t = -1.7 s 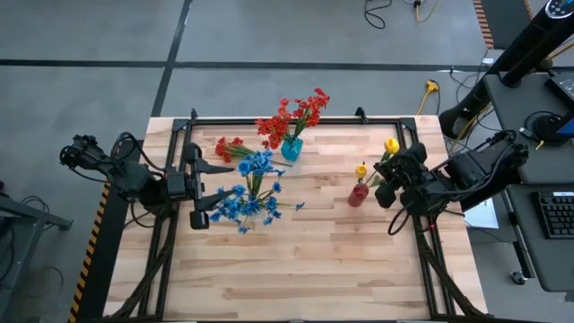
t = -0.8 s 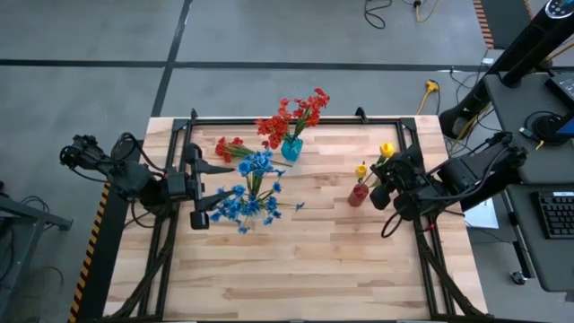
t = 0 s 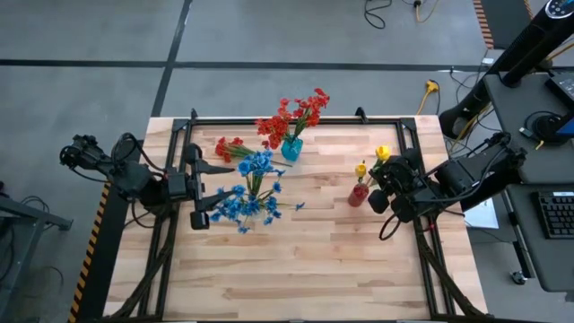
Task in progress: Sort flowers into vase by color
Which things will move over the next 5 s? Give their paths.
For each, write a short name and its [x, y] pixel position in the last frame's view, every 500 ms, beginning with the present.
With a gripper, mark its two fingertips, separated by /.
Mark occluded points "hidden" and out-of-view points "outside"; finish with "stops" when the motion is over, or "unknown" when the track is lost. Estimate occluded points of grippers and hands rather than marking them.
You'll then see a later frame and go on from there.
yellow tulip: [375, 166] [369, 169] [364, 170] [362, 170] [362, 170] [362, 170] [362, 170] [362, 170] [362, 170] [362, 170] hidden
robot's left gripper: [234, 172]/[237, 190] [234, 172]/[237, 190] [234, 172]/[237, 190] [241, 175]/[243, 193] [217, 122]/[224, 138] [220, 115]/[224, 127] [226, 107]/[227, 118] [229, 115]/[228, 123] [224, 109]/[224, 116] [213, 121]/[215, 128] [215, 128]/[216, 133]
robot's right gripper: [369, 172]/[370, 171] [368, 173]/[372, 169] [368, 172]/[375, 164] [374, 165]/[380, 155] [368, 167]/[374, 155] [355, 164]/[362, 151] [346, 155]/[352, 141] [345, 156]/[352, 142] [345, 156]/[352, 142] [344, 157]/[350, 143] [337, 160]/[343, 146]

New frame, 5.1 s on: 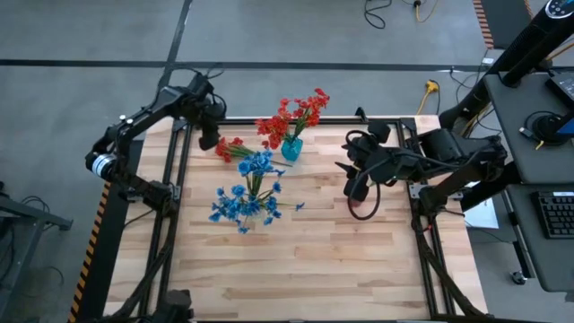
red flower bunch: [244, 152] [244, 152] [244, 152] [244, 152] [244, 152] [240, 150] [236, 149] [227, 142] [215, 130] [206, 109] [200, 83]
robot's left gripper: [218, 130]/[219, 136] [229, 135]/[229, 146] [237, 142]/[237, 155] [240, 145]/[240, 158] [241, 150]/[241, 159] [237, 151]/[237, 153] [233, 152]/[233, 152] [225, 148]/[225, 149] [212, 133]/[212, 134] [203, 110]/[203, 111] [203, 82]/[203, 83]
robot's right gripper: [336, 163]/[342, 149] [336, 163]/[342, 149] [336, 165]/[342, 151] [336, 165]/[342, 151] [336, 165]/[342, 151] [336, 165]/[342, 152] [336, 165]/[342, 152] [336, 167]/[341, 153] [336, 167]/[341, 153] [325, 171]/[330, 157] [322, 162]/[327, 148]

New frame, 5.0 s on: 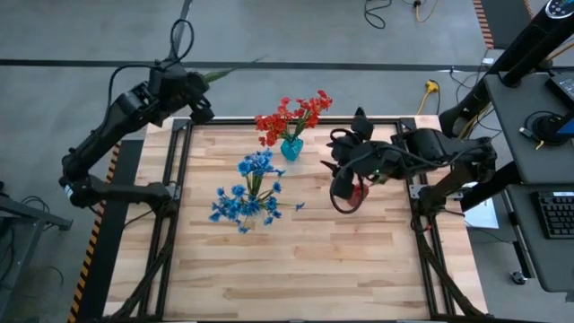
red flower bunch: [200, 83] [230, 99] [260, 115] [283, 134] [291, 144] [292, 143] [289, 139] [284, 138] [277, 172] [284, 215] [302, 229]
robot's left gripper: [203, 82]/[203, 83] [230, 94]/[230, 95] [255, 106]/[255, 107] [274, 125]/[274, 126] [282, 135]/[282, 136] [287, 135]/[287, 136] [289, 129]/[286, 139] [276, 129]/[274, 144] [251, 178]/[248, 196] [258, 233]/[256, 248] [271, 281]/[267, 294]
robot's right gripper: [322, 162]/[327, 148] [314, 142]/[319, 128] [299, 142]/[304, 125] [294, 147]/[301, 125] [292, 152]/[298, 133] [292, 151]/[294, 144] [294, 147]/[294, 146] [296, 143]/[296, 142] [286, 181]/[286, 180] [290, 218]/[290, 218] [296, 228]/[296, 228]

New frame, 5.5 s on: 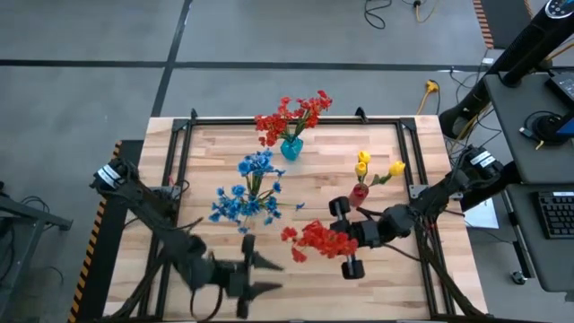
red flower bunch: [319, 242] [311, 254] [303, 265] [294, 276] [293, 276] [291, 274] [290, 272] [289, 265] [300, 197] [298, 140] [297, 121]
robot's left gripper: [283, 273]/[282, 287] [297, 254]/[296, 267] [301, 259]/[300, 272] [302, 263]/[301, 264] [299, 262]/[299, 262] [299, 260]/[299, 260] [299, 258]/[299, 258] [299, 260]/[299, 268] [282, 246]/[281, 262] [252, 217]/[253, 232] [233, 179]/[236, 194]
robot's right gripper: [314, 242]/[314, 241] [295, 255]/[295, 254] [286, 270]/[286, 269] [285, 270]/[285, 270] [284, 272]/[283, 268] [290, 270]/[288, 254] [292, 267]/[291, 257] [292, 262]/[292, 261] [300, 194]/[300, 193] [296, 141]/[296, 140] [288, 129]/[288, 129]

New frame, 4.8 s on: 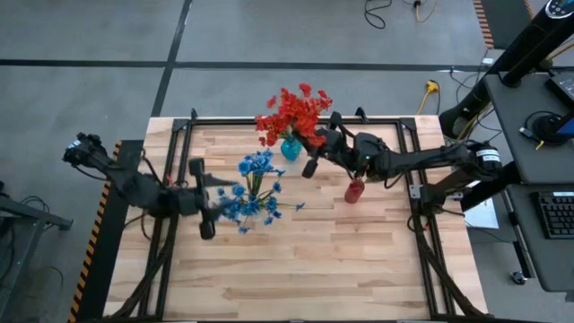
red flower bunch: [300, 124] [292, 117] [285, 113] [292, 118] [296, 117] [294, 115] stops
robot's left gripper: [240, 187]/[242, 202] [228, 176]/[231, 190] [222, 168]/[226, 181] stops
robot's right gripper: [292, 131]/[292, 131] [285, 122]/[285, 122] [284, 125]/[284, 124] [287, 126]/[287, 126] [292, 126]/[292, 125] [289, 123]/[289, 123] stops

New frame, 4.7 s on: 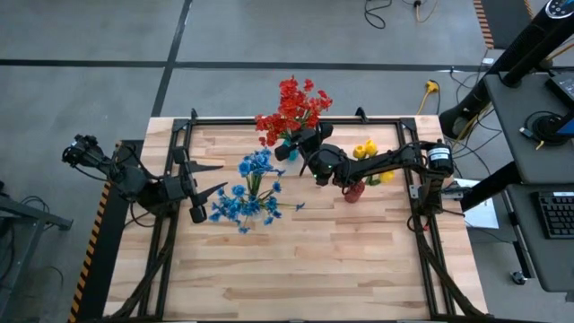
red flower bunch: [293, 111] [293, 111] [293, 111] [294, 109] [292, 111] [289, 121] [288, 126] stops
robot's right gripper: [290, 119]/[290, 119] [289, 120]/[290, 119] [290, 119]/[290, 119] [290, 117]/[290, 117] [289, 118]/[291, 117] [286, 120]/[294, 116] [286, 126]/[299, 120] [283, 131]/[299, 121] [283, 136]/[301, 121] [287, 138]/[304, 121] [294, 134]/[311, 116]

